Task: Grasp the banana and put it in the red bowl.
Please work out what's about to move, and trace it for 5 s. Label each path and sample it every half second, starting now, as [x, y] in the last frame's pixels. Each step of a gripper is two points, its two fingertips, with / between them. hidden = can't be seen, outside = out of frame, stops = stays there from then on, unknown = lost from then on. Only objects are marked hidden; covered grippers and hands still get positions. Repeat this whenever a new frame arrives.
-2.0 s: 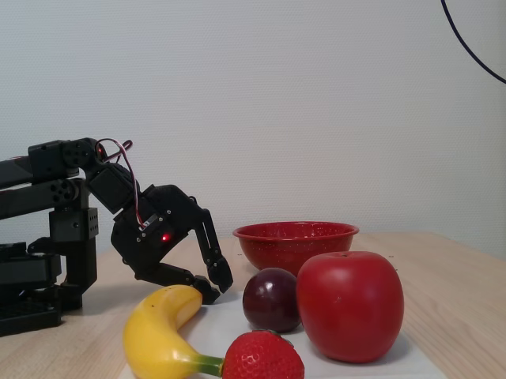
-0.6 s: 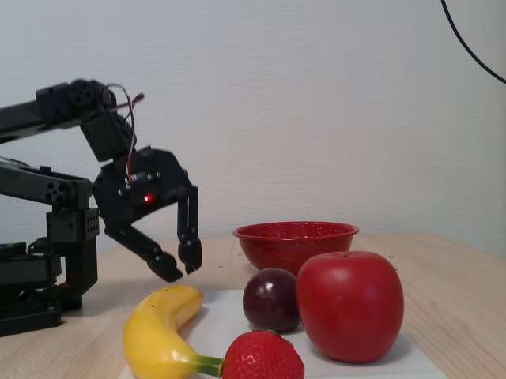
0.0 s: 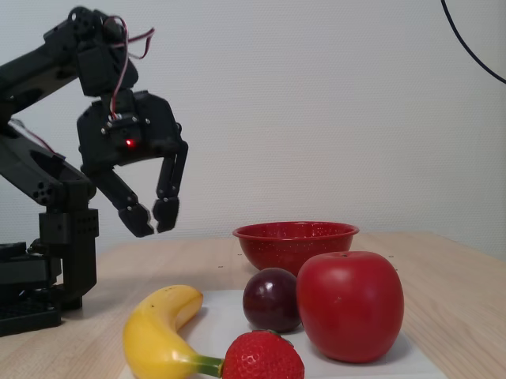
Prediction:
yellow banana: [162, 335] [162, 335] [162, 335] [162, 335] [162, 335] [162, 335] [161, 303] [160, 271] [172, 233] [231, 172] [275, 138]
black robot gripper: [147, 235]/[163, 231] [118, 251]/[162, 248] [89, 267]/[161, 265] [87, 291]/[173, 290] [86, 315]/[185, 314] [85, 340]/[197, 339] [92, 312]/[193, 307] [99, 285]/[190, 275] [117, 255]/[196, 241] [179, 214]/[244, 199] [229, 187]/[278, 167]

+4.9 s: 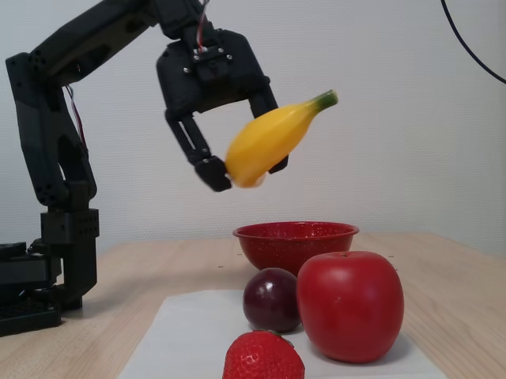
yellow banana: [272, 140] [287, 132] [269, 155] [289, 188] [299, 215] [292, 226] [289, 224] [285, 224] stops
black robot gripper: [225, 190]/[277, 172] [247, 171]/[281, 145] [229, 184]/[262, 160] [248, 214]/[279, 192] [261, 234]/[291, 214] [263, 226]/[291, 208] [272, 206]/[283, 199] [261, 191]/[272, 183] [257, 192]/[266, 183] [260, 218]/[268, 206] [263, 243]/[270, 230]

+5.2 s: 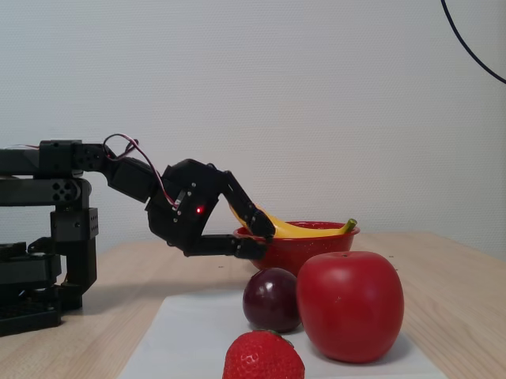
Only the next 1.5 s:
black robot gripper: [265, 253]/[270, 239] [247, 270]/[254, 258] [229, 287]/[238, 276] [215, 301]/[225, 291]

